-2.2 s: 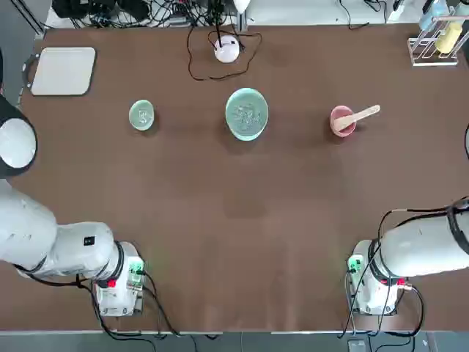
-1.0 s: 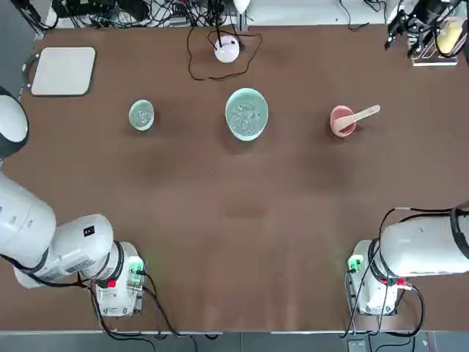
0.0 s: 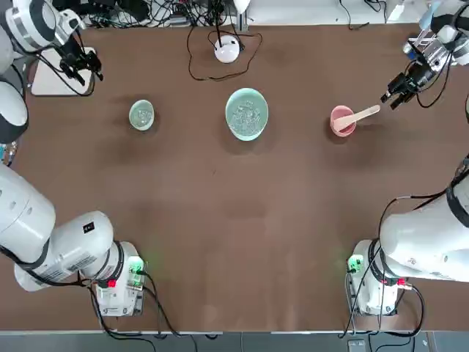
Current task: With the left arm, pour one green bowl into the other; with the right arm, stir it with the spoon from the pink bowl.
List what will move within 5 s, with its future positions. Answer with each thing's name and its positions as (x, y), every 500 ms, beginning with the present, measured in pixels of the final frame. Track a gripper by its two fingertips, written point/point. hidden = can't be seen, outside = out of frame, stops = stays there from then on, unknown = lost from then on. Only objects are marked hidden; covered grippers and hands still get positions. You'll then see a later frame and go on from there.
small green bowl: (141, 115) (141, 115) (141, 115) (141, 115) (139, 113) (134, 98) (143, 76) (164, 70) (181, 72) (195, 73) (209, 75)
left gripper: (102, 79)/(84, 84) (121, 100)/(105, 104) (134, 113)/(121, 116) (134, 115)/(126, 118) (132, 115)/(128, 118) (126, 99)/(123, 102) (134, 78)/(132, 81) (155, 71)/(152, 73) (173, 74)/(169, 76) (188, 78)/(184, 80) (203, 82)/(199, 84)
right gripper: (382, 100)/(392, 108) (378, 104)/(385, 113) (377, 103)/(383, 114) (374, 105)/(378, 116) (372, 107)/(374, 117) (371, 109)/(373, 117) (371, 109)/(373, 117) (371, 111)/(373, 118) (371, 111)/(373, 118) (370, 110)/(372, 116) (370, 109)/(372, 114)

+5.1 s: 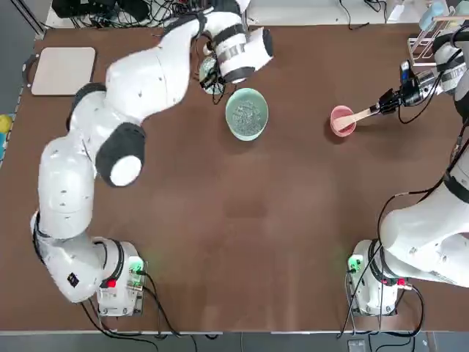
small green bowl: (212, 75) hidden (224, 76) (224, 76) (226, 76) (225, 77) (224, 77) (224, 78) hidden (174, 51) (150, 52)
wooden spoon: (355, 118) (355, 118) (355, 115) (356, 100) (357, 78) (353, 75) (348, 72) (342, 69) (328, 66) (291, 71) (266, 83)
left gripper: (206, 83)/(202, 85) (216, 85)/(212, 87) (221, 89)/(218, 91) (222, 89)/(218, 92) (221, 89)/(218, 92) (221, 90)/(217, 92) (220, 90)/(217, 92) (218, 88)/(215, 90) (210, 76)/(207, 78) (175, 57)/(171, 60) (141, 55)/(137, 58)
right gripper: (370, 109)/(372, 114) (370, 108)/(372, 113) (371, 104)/(373, 109) (373, 88)/(375, 93) (375, 65)/(377, 69) (371, 60)/(373, 64) (366, 55)/(369, 58) (359, 50)/(363, 53) (343, 46)/(347, 49) (302, 49)/(306, 52) (271, 63)/(276, 65)

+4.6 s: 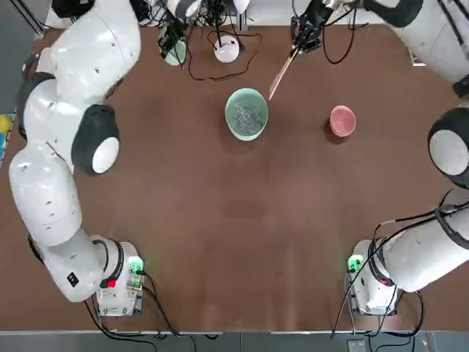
small green bowl: (174, 51) (144, 52) (130, 62) (125, 76) (131, 89) (132, 96) stops
wooden spoon: (283, 73) (262, 86) (257, 93) (253, 99) (252, 101) (249, 105) (244, 106) (248, 98) (249, 102) (249, 100) (250, 94)
left gripper: (166, 54)/(163, 56) (135, 56)/(131, 59) (122, 67)/(118, 71) (119, 81)/(115, 84) (124, 93)/(121, 97) (127, 100)/(123, 105) (126, 89)/(115, 101) (116, 46)/(100, 65) (97, 34)/(83, 45) (79, 21)/(67, 27) (70, 12)/(59, 17)
right gripper: (292, 51)/(297, 53) (266, 66)/(270, 67) (258, 76)/(262, 77) (252, 85)/(256, 86) (250, 91)/(255, 92) (247, 93)/(251, 93) (243, 91)/(248, 92) (248, 86)/(252, 87) (248, 88)/(253, 89) (248, 86)/(253, 87) (249, 79)/(254, 80)

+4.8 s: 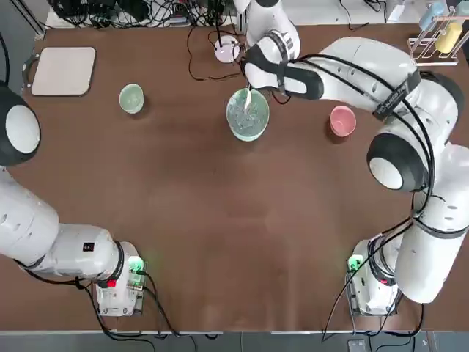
wooden spoon: (249, 95) (250, 93) (251, 91) (259, 77) (279, 63) (306, 60) (328, 69) (342, 77) (354, 84) (357, 95) (359, 106)
right gripper: (248, 81)/(253, 82) (251, 77)/(255, 78) (253, 72)/(257, 73) (263, 56)/(267, 57) (285, 41)/(289, 43) (315, 39)/(319, 41) (338, 47)/(343, 50) (354, 58)/(358, 61) (368, 67)/(372, 70) (372, 80)/(375, 84) (377, 93)/(379, 98)

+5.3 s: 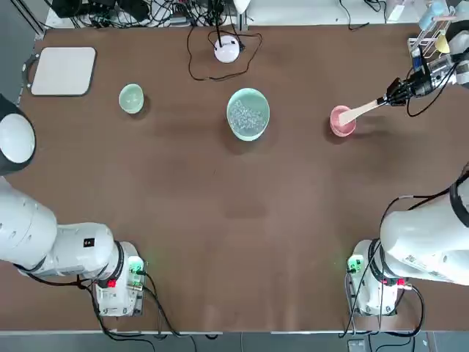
right gripper: (377, 100)/(379, 105) (374, 99)/(377, 104) (371, 103)/(373, 108) (371, 102)/(374, 108) (371, 101)/(375, 109) (371, 99)/(379, 109) (370, 98)/(382, 109) (371, 96)/(381, 108) (374, 93)/(381, 106) (379, 90)/(385, 102) (381, 76)/(391, 86)

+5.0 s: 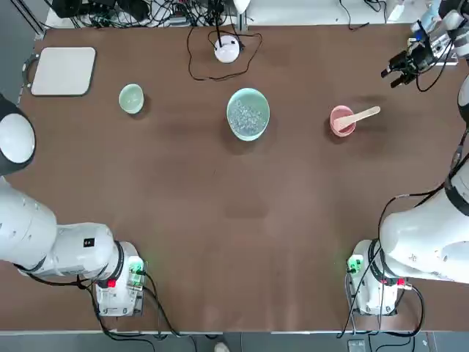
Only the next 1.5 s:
right gripper: (381, 76)/(391, 86) (383, 56)/(399, 64) (384, 39)/(405, 44) (385, 22)/(412, 23)

